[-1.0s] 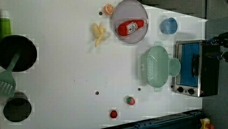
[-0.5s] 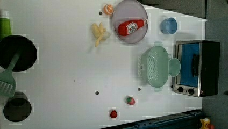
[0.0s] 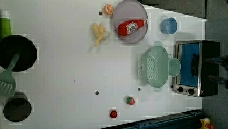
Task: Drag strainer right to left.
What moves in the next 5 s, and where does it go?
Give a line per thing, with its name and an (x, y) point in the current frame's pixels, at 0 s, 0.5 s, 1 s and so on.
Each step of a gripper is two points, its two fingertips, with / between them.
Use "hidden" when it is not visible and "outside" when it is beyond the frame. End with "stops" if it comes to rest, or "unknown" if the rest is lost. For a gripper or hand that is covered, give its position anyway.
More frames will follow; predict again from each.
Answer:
green oval strainer: (155, 67) (155, 67) (153, 67) (151, 68) (146, 69) (136, 70) (127, 71) (117, 72) (108, 69) (102, 69) (97, 68)
black robot gripper: (204, 60)/(207, 77) (155, 69)/(160, 84) (151, 67)/(153, 82) (146, 65)/(147, 80) (139, 65)/(139, 80) (128, 66)/(129, 82) (118, 68)/(118, 84) (106, 66)/(105, 83) (98, 62)/(96, 80) (92, 63)/(91, 81) (86, 64)/(86, 83)

